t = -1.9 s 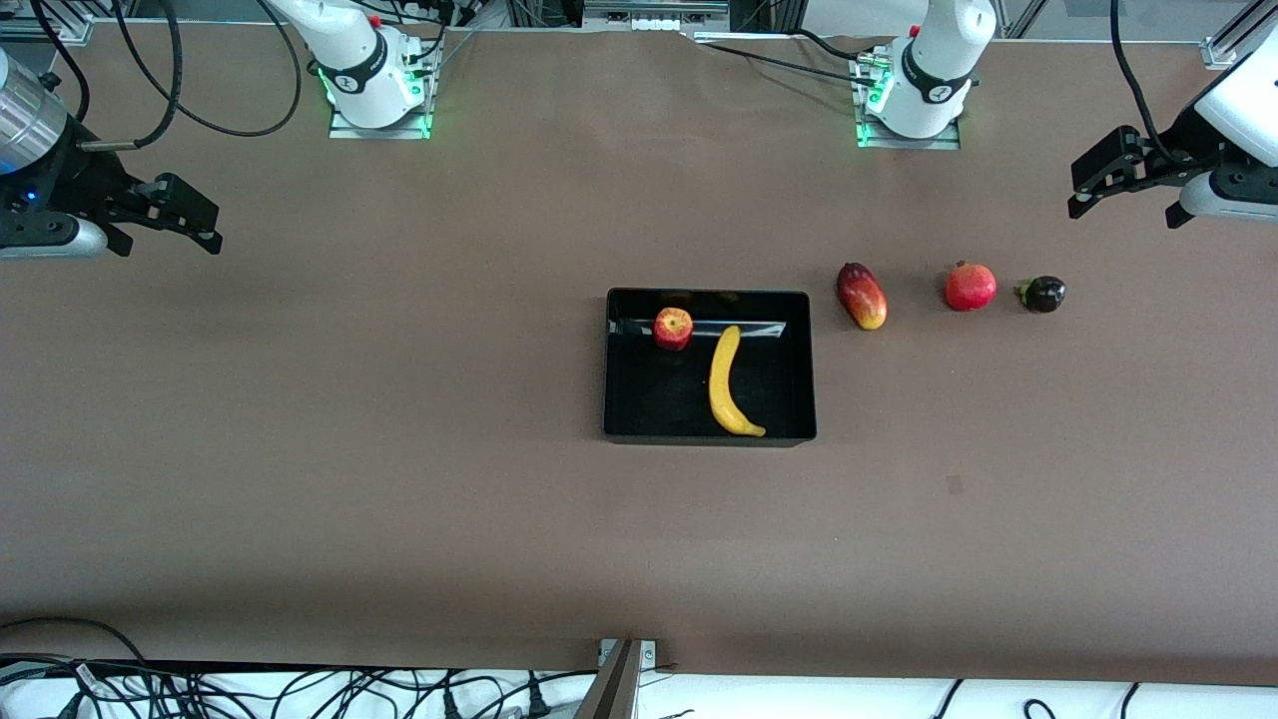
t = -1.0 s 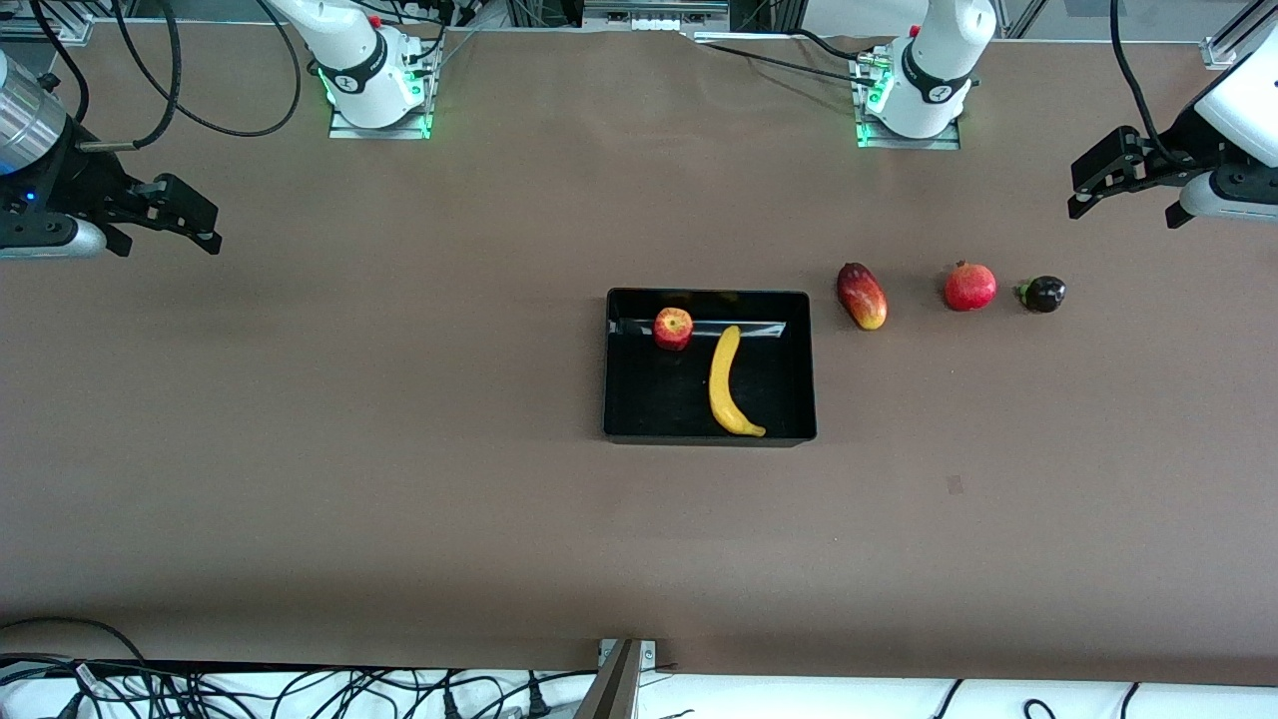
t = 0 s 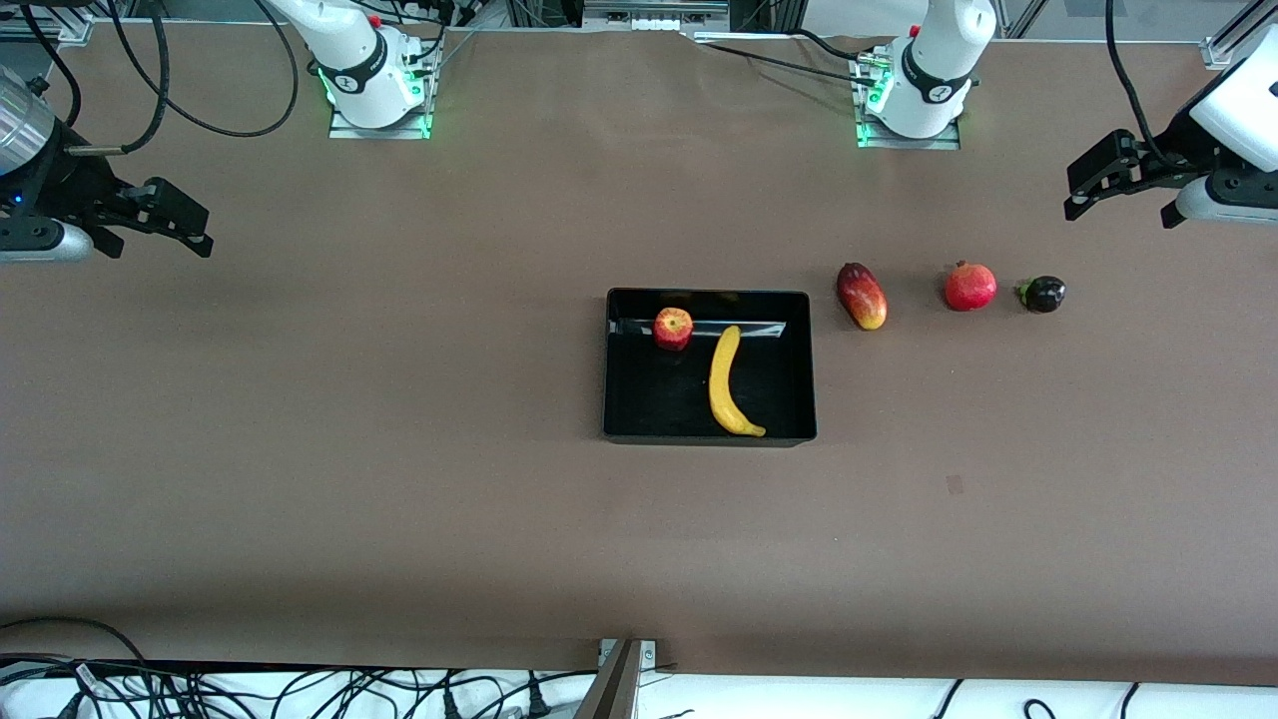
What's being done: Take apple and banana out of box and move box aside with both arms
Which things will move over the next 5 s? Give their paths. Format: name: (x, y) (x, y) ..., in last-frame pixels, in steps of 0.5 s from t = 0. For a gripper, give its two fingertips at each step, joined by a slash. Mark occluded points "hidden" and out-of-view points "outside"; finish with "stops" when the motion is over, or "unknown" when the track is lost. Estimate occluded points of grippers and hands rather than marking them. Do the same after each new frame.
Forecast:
red-yellow apple: (673, 328) (673, 328) (673, 328) (673, 328) hidden hidden hidden hidden (927, 413) (954, 437) (965, 453)
robot's left gripper: (1071, 213)/(1160, 221) (903, 293)/(975, 273) (784, 370)/(841, 340) (685, 378)/(730, 348) (659, 367)/(702, 339) (656, 355)/(697, 327) (656, 347)/(688, 325) (669, 354)/(701, 333) (841, 411)/(882, 398) (946, 454)/(988, 449) (940, 468)/(981, 464)

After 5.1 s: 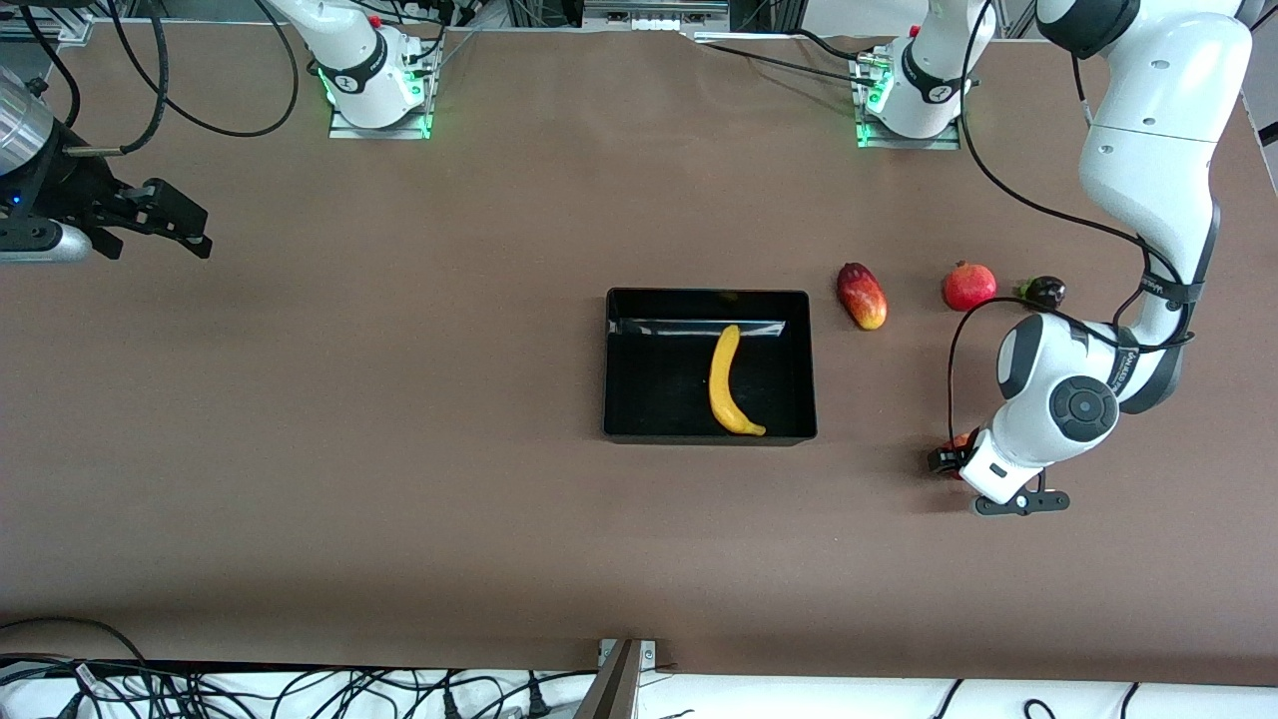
yellow banana: (729, 383) (729, 383) (729, 383) (729, 383) hidden hidden (895, 363) (1086, 444) (1055, 478) (1041, 489) (1037, 489)
robot's left gripper: (940, 468)/(982, 464) (873, 424)/(930, 415) (714, 366)/(770, 362) (696, 377)/(747, 370) (701, 384)/(735, 377) (730, 377)/(740, 375) (881, 368)/(885, 368) (1055, 440)/(1059, 441) (1020, 484)/(1024, 485) (1017, 483)/(1027, 486) (1005, 475)/(1051, 487)
robot's right gripper: (122, 251)/(204, 251) (121, 251)/(203, 251) (121, 251)/(203, 251) (121, 251)/(203, 251) (121, 251)/(203, 251) (121, 251)/(203, 251) (121, 251)/(203, 251) (125, 247)/(207, 247) (148, 237)/(226, 235) (260, 250)/(334, 234) (381, 300)/(446, 286)

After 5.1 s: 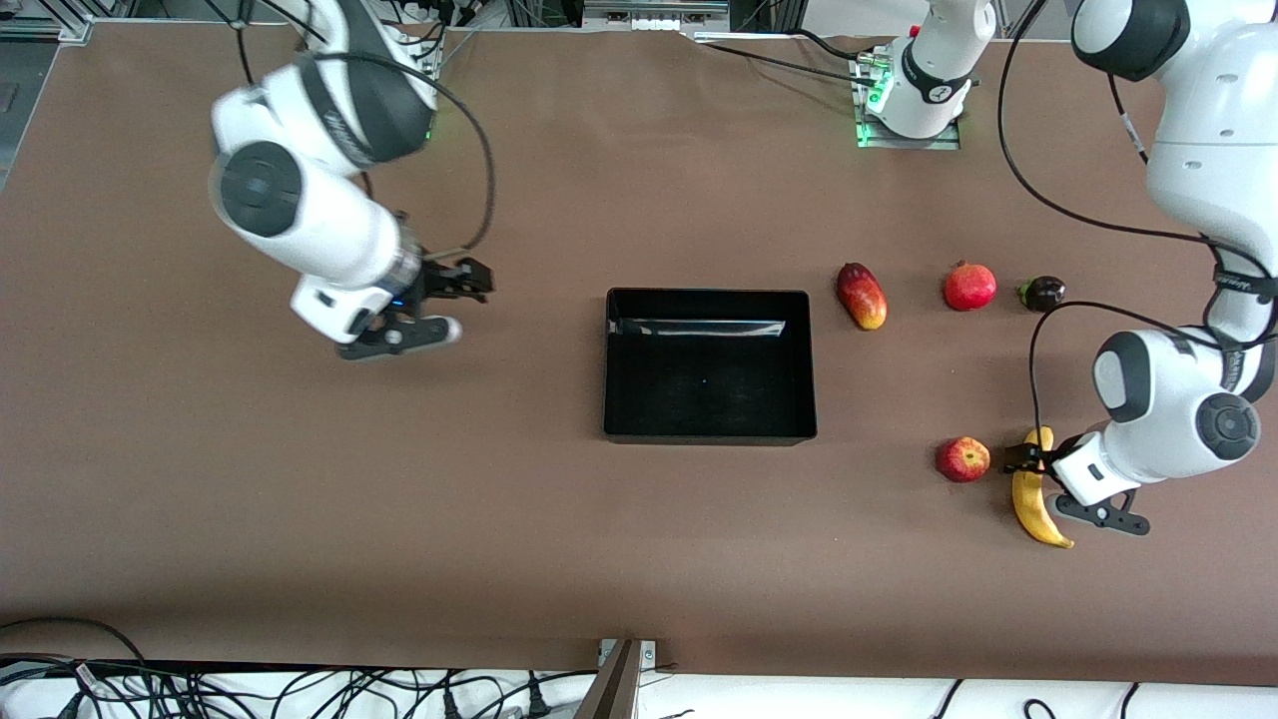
black rectangular box: (709, 367) (709, 367) (707, 367) (705, 366) (607, 389) (457, 383) (389, 370) (375, 365) stops
robot's left gripper: (1010, 469)/(1062, 483) (1080, 385)/(1150, 404) (1092, 239)/(1179, 266) (1068, 148)/(1161, 172) (1065, 158)/(1156, 174) (1075, 161)/(1166, 173) (1087, 163)/(1178, 173) stops
robot's right gripper: (416, 310)/(480, 297) (547, 332)/(604, 327) (584, 345)/(631, 341) (600, 351)/(606, 350) (516, 369)/(519, 369) (337, 369)/(339, 368) (283, 359)/(286, 358) (286, 351)/(289, 351) (228, 350)/(271, 347) (137, 292)/(208, 287) (133, 267)/(205, 264)

